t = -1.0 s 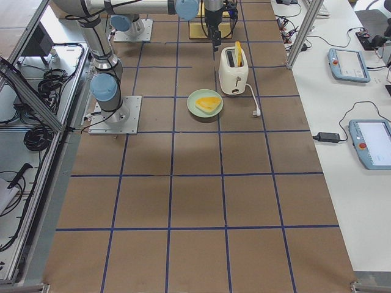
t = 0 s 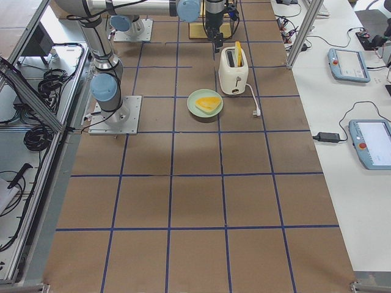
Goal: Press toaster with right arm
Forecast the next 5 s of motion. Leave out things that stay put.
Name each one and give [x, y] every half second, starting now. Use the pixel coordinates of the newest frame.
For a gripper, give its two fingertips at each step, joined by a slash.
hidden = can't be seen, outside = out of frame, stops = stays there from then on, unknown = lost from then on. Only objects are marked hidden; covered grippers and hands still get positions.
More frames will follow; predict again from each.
black robot gripper: [217, 53]/[219, 48] [224, 59]/[230, 57] [231, 66]/[241, 67] [234, 71]/[240, 72] [237, 77]/[240, 77] [238, 81]/[240, 81] [238, 84]/[240, 84] [238, 87]/[240, 87] stops

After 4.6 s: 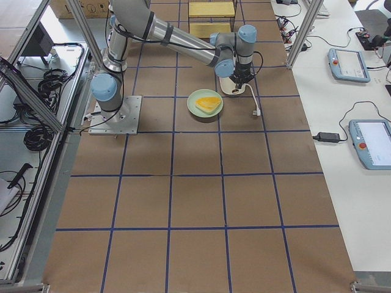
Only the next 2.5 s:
black robot gripper: [238, 89]/[239, 89] [238, 89]/[239, 89] [238, 90]/[240, 90] [240, 87]/[242, 87] [233, 70]/[238, 68] [222, 58]/[226, 54]

